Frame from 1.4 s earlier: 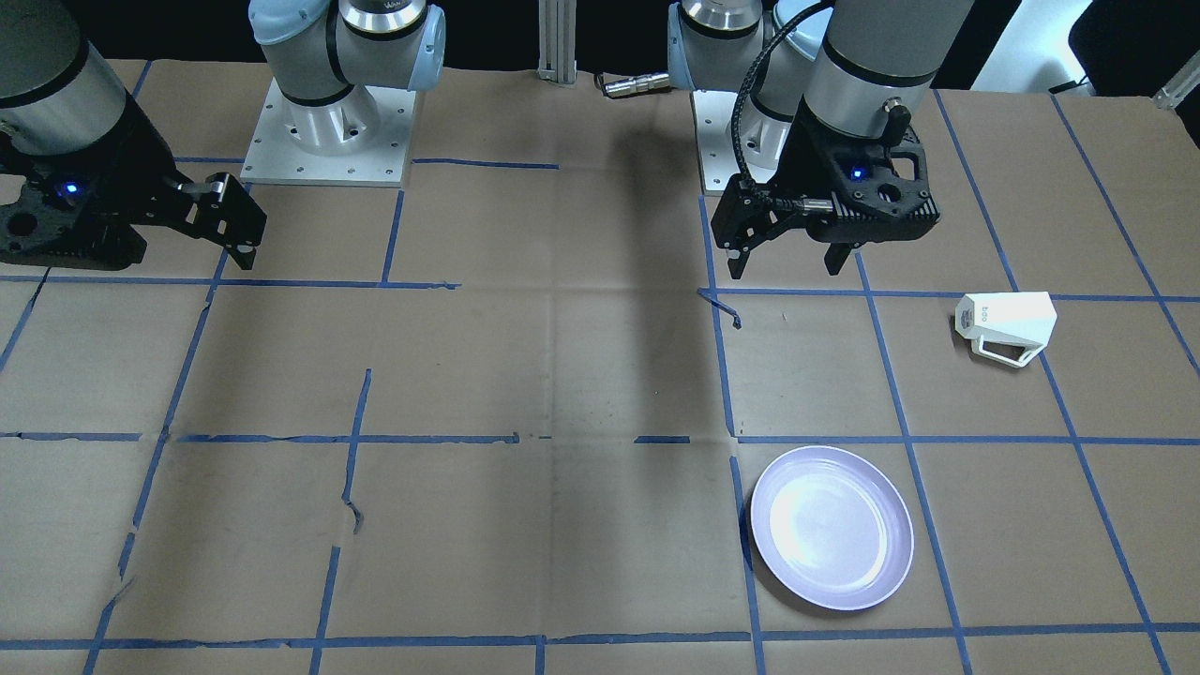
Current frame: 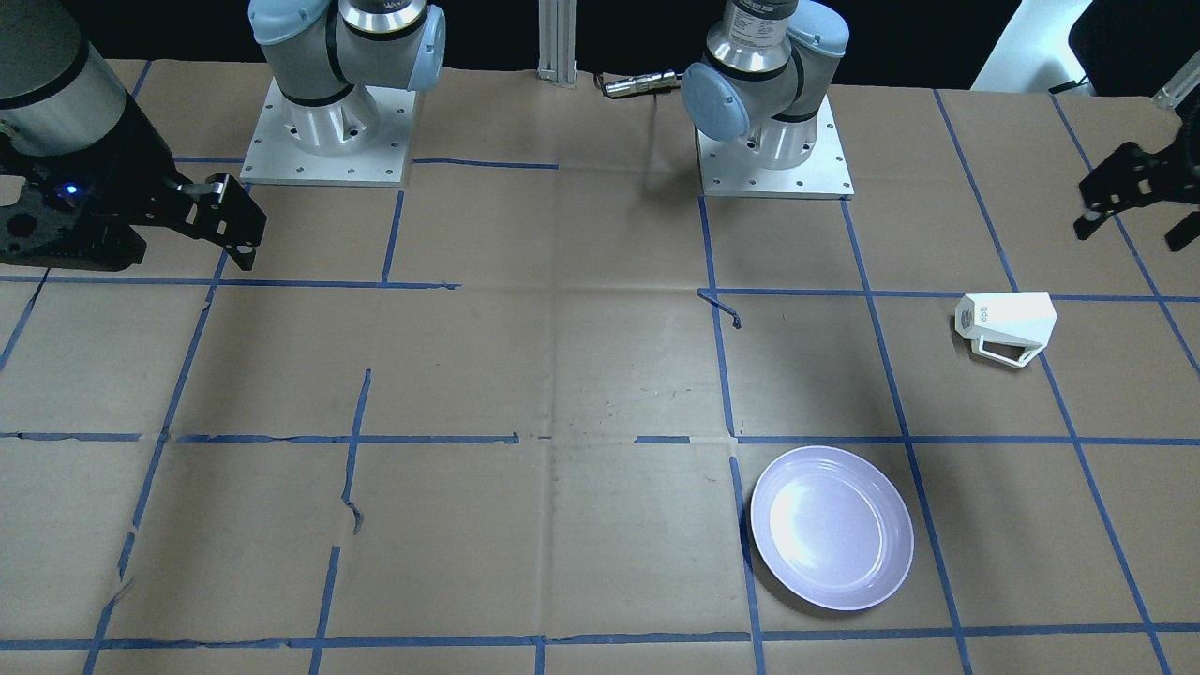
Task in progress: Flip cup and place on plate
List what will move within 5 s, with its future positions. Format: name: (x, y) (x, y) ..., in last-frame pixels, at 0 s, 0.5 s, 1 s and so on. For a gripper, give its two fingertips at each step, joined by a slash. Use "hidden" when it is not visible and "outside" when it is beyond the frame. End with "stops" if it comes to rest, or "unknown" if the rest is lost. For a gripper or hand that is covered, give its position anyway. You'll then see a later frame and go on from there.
white faceted cup: (1005, 324) (1005, 324) (1005, 324) (1005, 324) (1005, 324) (1005, 324) (1016, 314) (1036, 296) (1042, 304) (1045, 315) (1035, 339)
robot's left gripper: (1156, 246)/(1072, 236) outside/(1169, 195) outside/(1153, 210) (1138, 285)/(1120, 254) (1056, 316)/(1064, 281) (1029, 318)/(1050, 286) (1027, 308)/(1032, 301) (1059, 283)/(1059, 282) (1103, 239)/(1104, 237) (1090, 277)/(1089, 275) (1004, 362)/(1002, 361)

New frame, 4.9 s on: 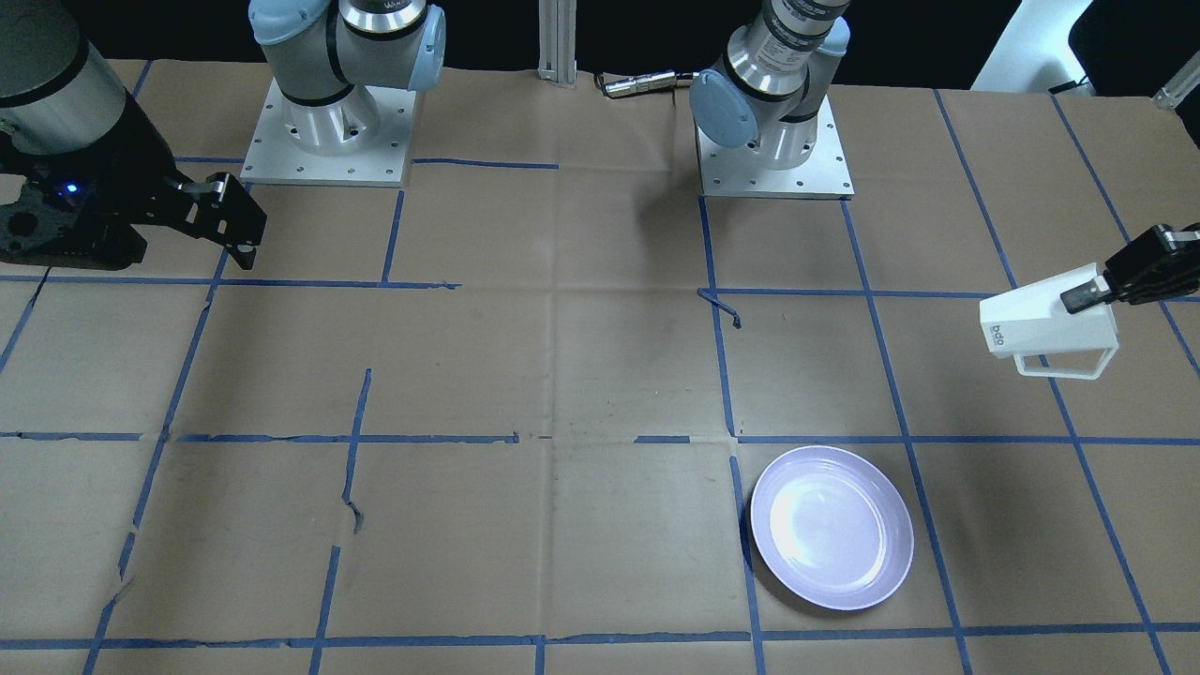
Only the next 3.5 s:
white faceted cup: (1048, 324) (973, 409) (899, 494) (877, 508) (856, 520) stops
robot's left gripper: (1023, 345)/(1021, 344) (939, 422)/(935, 422) (873, 471)/(870, 470) (830, 508)/(827, 508) (844, 512)/(818, 509) (895, 494)/(815, 485) (911, 374)/(819, 374) (848, 276)/(755, 279)

